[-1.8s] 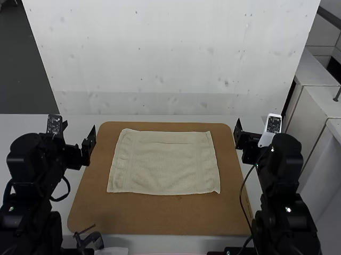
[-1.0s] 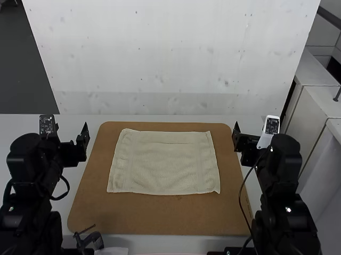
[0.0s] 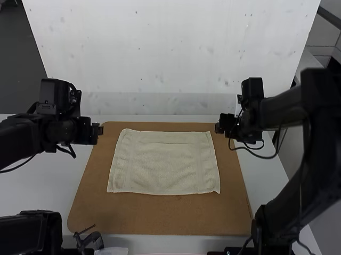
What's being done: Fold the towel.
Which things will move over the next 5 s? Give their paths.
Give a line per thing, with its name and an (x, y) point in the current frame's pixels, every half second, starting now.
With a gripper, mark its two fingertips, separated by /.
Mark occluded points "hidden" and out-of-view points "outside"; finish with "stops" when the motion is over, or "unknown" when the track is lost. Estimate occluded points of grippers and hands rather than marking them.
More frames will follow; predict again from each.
cream towel: (164, 163) (164, 163) (164, 163) (164, 162) (164, 162) (164, 162) (170, 146) (174, 140) (175, 145) (175, 150) (176, 155)
left gripper: (78, 128)/(103, 128) (82, 129)/(106, 129) (86, 130)/(109, 130) (95, 131)/(114, 132) (107, 133)/(118, 134) (120, 135)/(123, 135) (124, 119)/(126, 120) (127, 115)/(130, 116) (129, 131)/(131, 131) (123, 148)/(126, 148) (124, 161)/(126, 161)
right gripper: (216, 128)/(239, 130) (210, 132)/(225, 133) (204, 137)/(210, 137) (202, 139)/(205, 138) (202, 139)/(205, 138) (202, 139)/(205, 139) (205, 117)/(208, 116) (208, 107)/(210, 107) (211, 115)/(214, 115) (216, 125)/(219, 125) (214, 130)/(217, 130)

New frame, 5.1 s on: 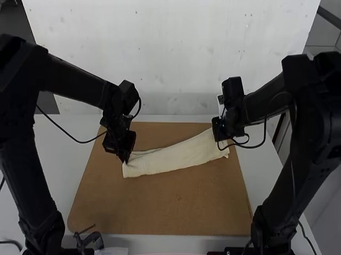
cream towel: (176, 156) (175, 154) (175, 154) (174, 156) (174, 156) (174, 156) (199, 152) (224, 149) (213, 149) (203, 148) (201, 147)
left gripper: (124, 163)/(127, 164) (125, 156)/(128, 157) (124, 152)/(127, 153) (109, 123)/(125, 125) (102, 117)/(124, 117) (96, 114)/(121, 112) (93, 119)/(120, 116) (93, 117)/(120, 113) (94, 116)/(121, 112) stops
right gripper: (214, 131)/(216, 131) (212, 134)/(215, 134) (212, 136)/(216, 136) (213, 141)/(229, 142) (213, 151)/(231, 152) (215, 147)/(220, 147) (241, 149)/(247, 149) (266, 141)/(271, 142) (225, 129)/(230, 129) (194, 136)/(199, 135) (178, 137)/(192, 135)

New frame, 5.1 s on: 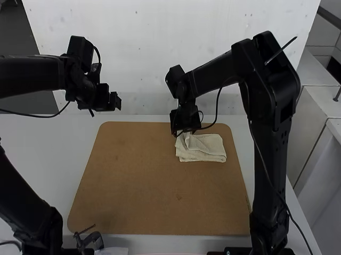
left gripper: (93, 115)/(120, 110) (93, 115)/(120, 110) (93, 114)/(120, 109) (92, 113)/(119, 108) (92, 116)/(119, 111) (89, 115)/(116, 111) (75, 102)/(104, 100) (63, 91)/(93, 89) (54, 95)/(86, 93) (43, 97)/(76, 94) (33, 100)/(68, 96)
right gripper: (176, 137)/(192, 134) (182, 132)/(190, 133) (174, 145)/(180, 144) (170, 142)/(176, 141) (182, 124)/(195, 124) (197, 109)/(216, 109) (224, 102)/(248, 103) (248, 103)/(277, 106) (246, 105)/(276, 107) (244, 106)/(274, 109) (244, 108)/(273, 110)

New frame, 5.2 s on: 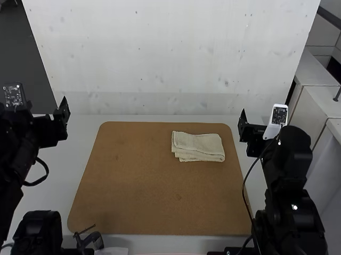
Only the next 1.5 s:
left gripper: (29, 101)/(64, 96) (39, 110)/(72, 107) (49, 119)/(80, 117) (59, 127)/(88, 127)
right gripper: (244, 108)/(273, 111) (242, 112)/(271, 114) (240, 115)/(269, 118) (238, 119)/(267, 121)

